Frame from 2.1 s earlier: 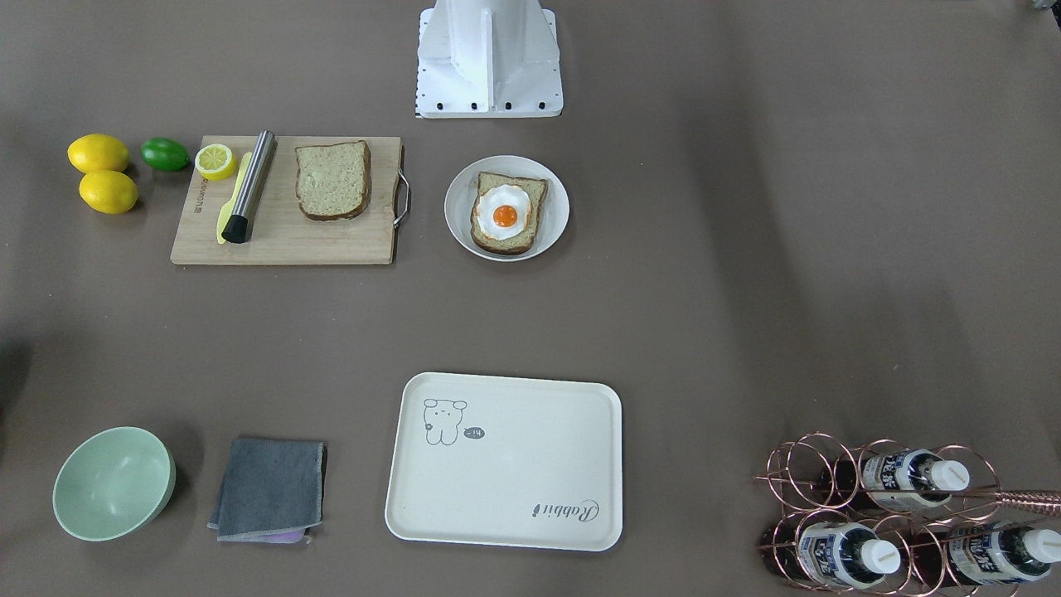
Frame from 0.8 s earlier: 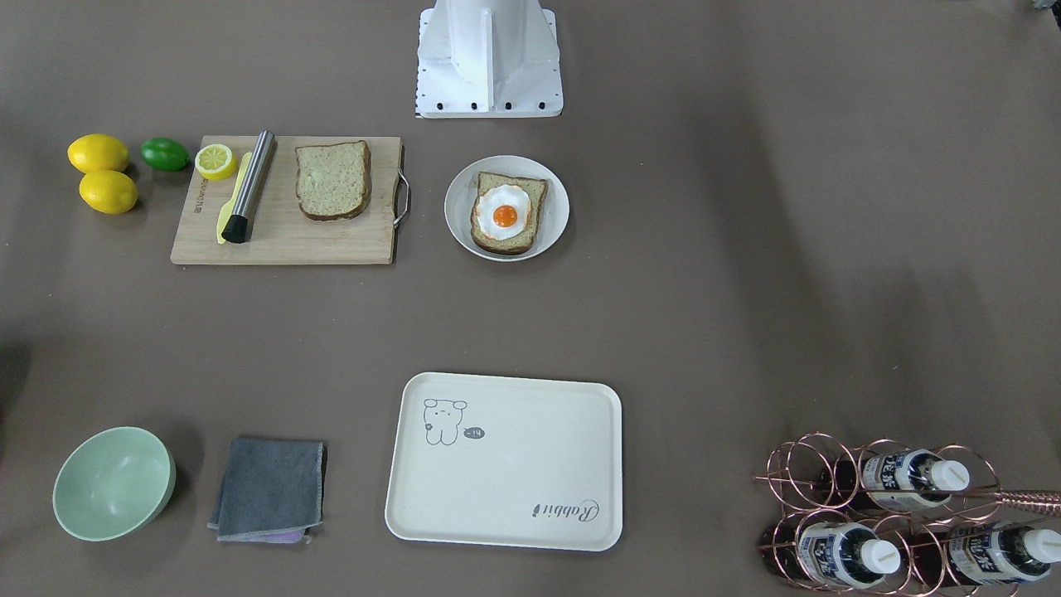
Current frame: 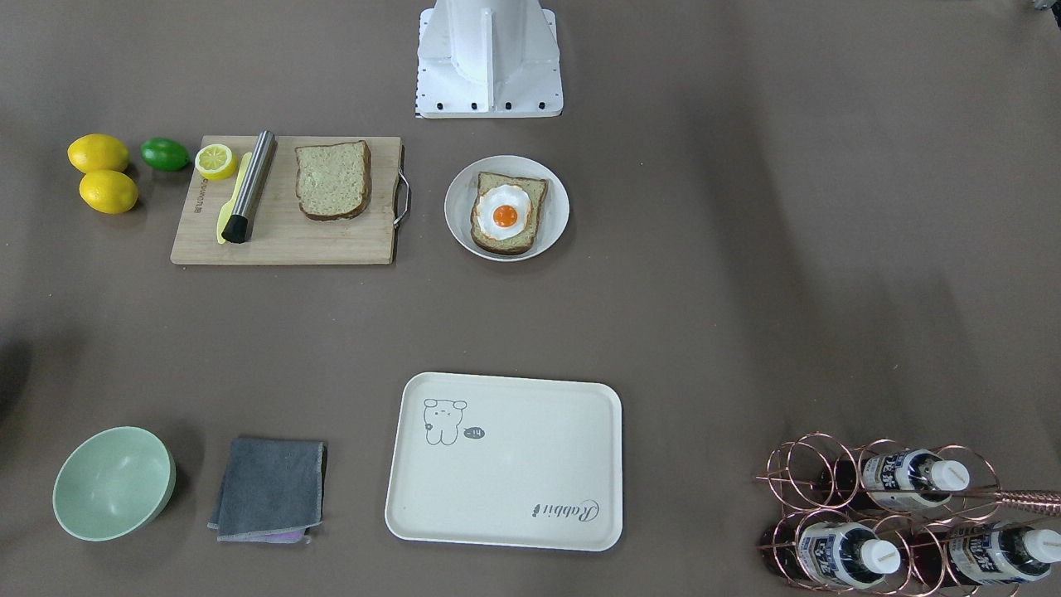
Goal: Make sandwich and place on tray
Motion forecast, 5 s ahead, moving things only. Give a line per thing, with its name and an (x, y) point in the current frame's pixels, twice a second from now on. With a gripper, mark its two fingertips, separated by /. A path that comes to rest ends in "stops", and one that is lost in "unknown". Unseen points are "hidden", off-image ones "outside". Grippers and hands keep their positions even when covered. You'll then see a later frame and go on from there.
robot's right gripper: outside (0, 199)/outside (116, 199)/(63, 228) (217, 172)/(169, 193) (298, 150)/(252, 167) (324, 148)/(278, 165) (326, 165)/(282, 177) (325, 170)/(287, 180) (324, 176)/(292, 184) (311, 182)/(306, 183) (315, 187)/(311, 188)

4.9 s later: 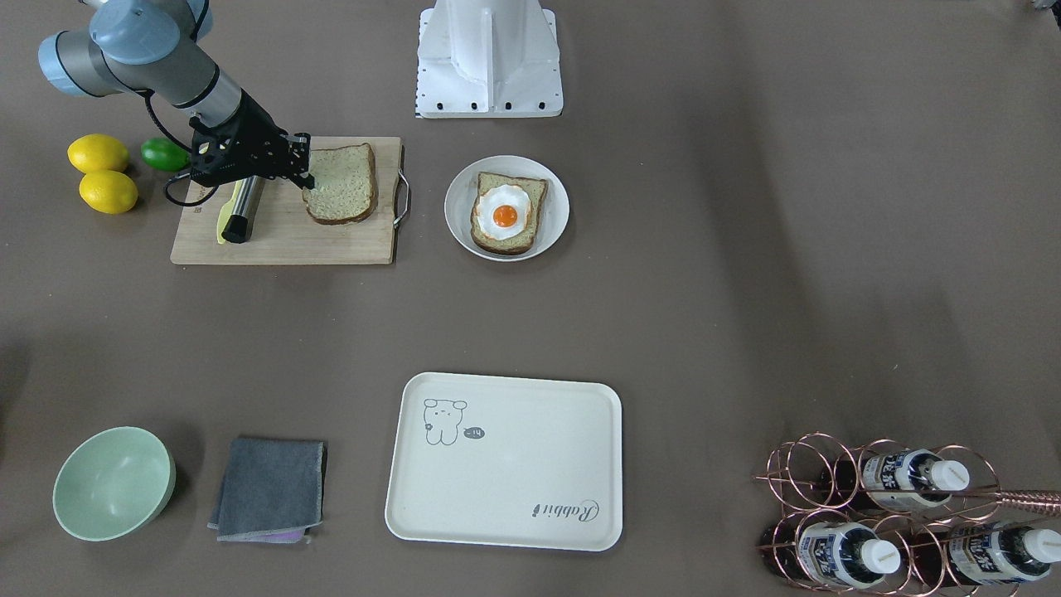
plain bread slice: (338, 182) (388, 183) (437, 184) (487, 184) (500, 189) (512, 195) stops
robot's left gripper: outside outside outside outside outside outside outside outside (999, 177)/(956, 169) (899, 199)/(855, 189) (783, 214)/(738, 206)
robot's right gripper: (312, 185)/(308, 186) (343, 188)/(340, 189) (408, 179)/(406, 180) (462, 176)/(460, 177) (492, 177)/(490, 178) (488, 186)/(486, 186) (489, 189)/(479, 191) (492, 190)/(456, 195) (462, 212)/(415, 217) (387, 222)/(336, 232) (342, 225)/(291, 236)

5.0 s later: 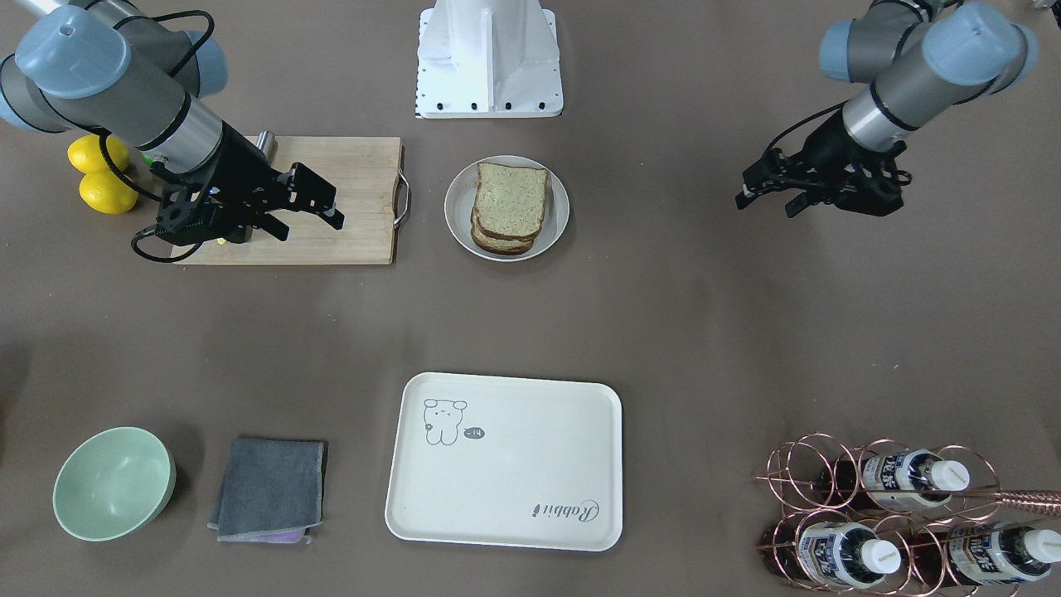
plain bread slice: (511, 199) (511, 199) (511, 199) (511, 199) (511, 199) (512, 199) (512, 199) (513, 244) (515, 294) (515, 344) (513, 399)
round white plate: (506, 207) (506, 207) (506, 207) (506, 207) (506, 207) (507, 207) (507, 207) (510, 252) (513, 301) (515, 350) (515, 406)
bread slice with fried egg: (507, 212) (507, 212) (507, 212) (507, 212) (508, 212) (508, 212) (509, 212) (512, 258) (515, 308) (517, 359) (515, 414)
robot's left gripper: (781, 214)/(735, 206) (687, 214)/(638, 207) (613, 208)/(563, 201) (592, 217)/(550, 210) (585, 214)/(550, 209) (575, 211)/(552, 208) (563, 209)/(561, 208) (561, 211)/(560, 211) (573, 251)/(572, 251) (588, 342)/(587, 342) (589, 417)/(588, 417)
robot's right gripper: (341, 225)/(290, 236) (298, 232)/(245, 244) (271, 235)/(218, 247) (267, 236)/(214, 248) (267, 237)/(215, 248) (264, 238)/(211, 249) (247, 239)/(195, 250) (216, 240)/(163, 253) (155, 231)/(101, 247) (124, 226)/(69, 242) (118, 228)/(64, 244)

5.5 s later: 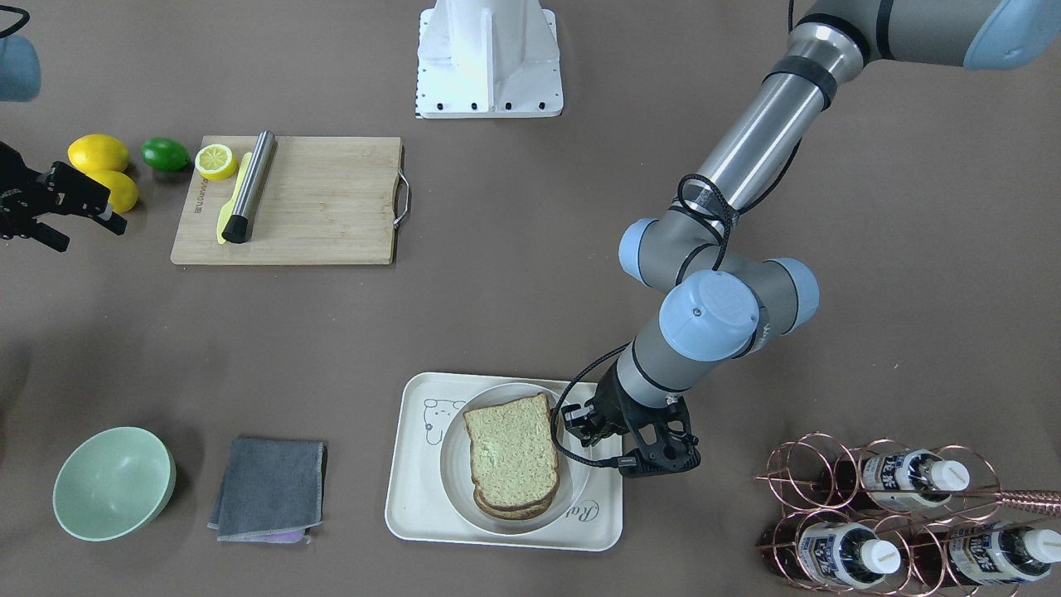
robot's left gripper: (586, 442)/(584, 442) (582, 444)/(575, 445) (633, 413)/(583, 419) (780, 373)/(725, 379) (1008, 328)/(931, 319) outside outside outside outside outside outside
robot's right gripper: (123, 230)/(68, 246) (122, 230)/(67, 246) (118, 230)/(63, 246) (96, 237)/(40, 253) (32, 254)/outside outside outside outside outside outside outside

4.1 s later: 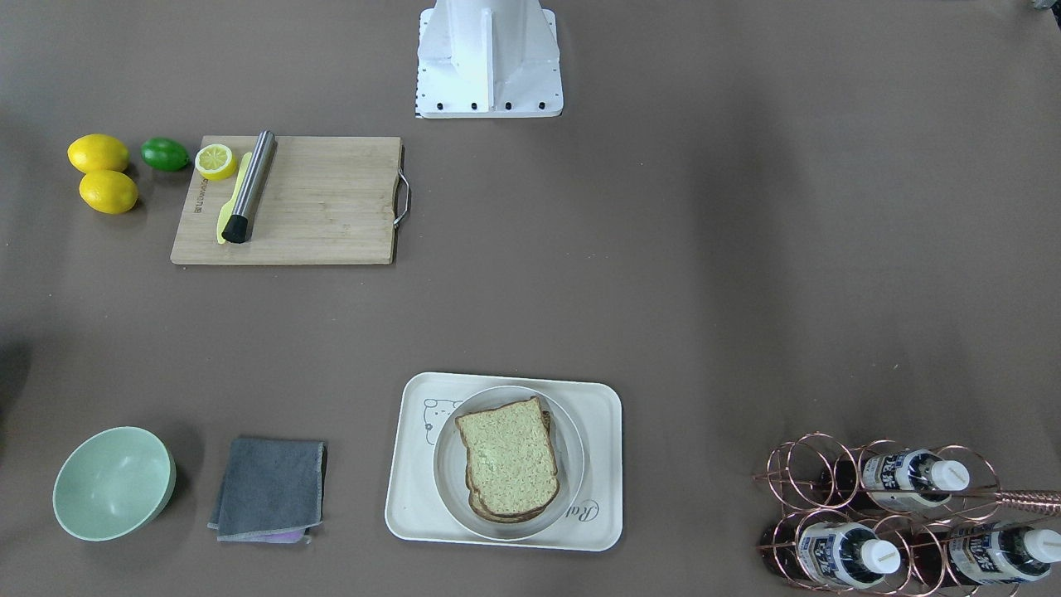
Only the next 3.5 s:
robot's left gripper: outside outside outside outside outside stops

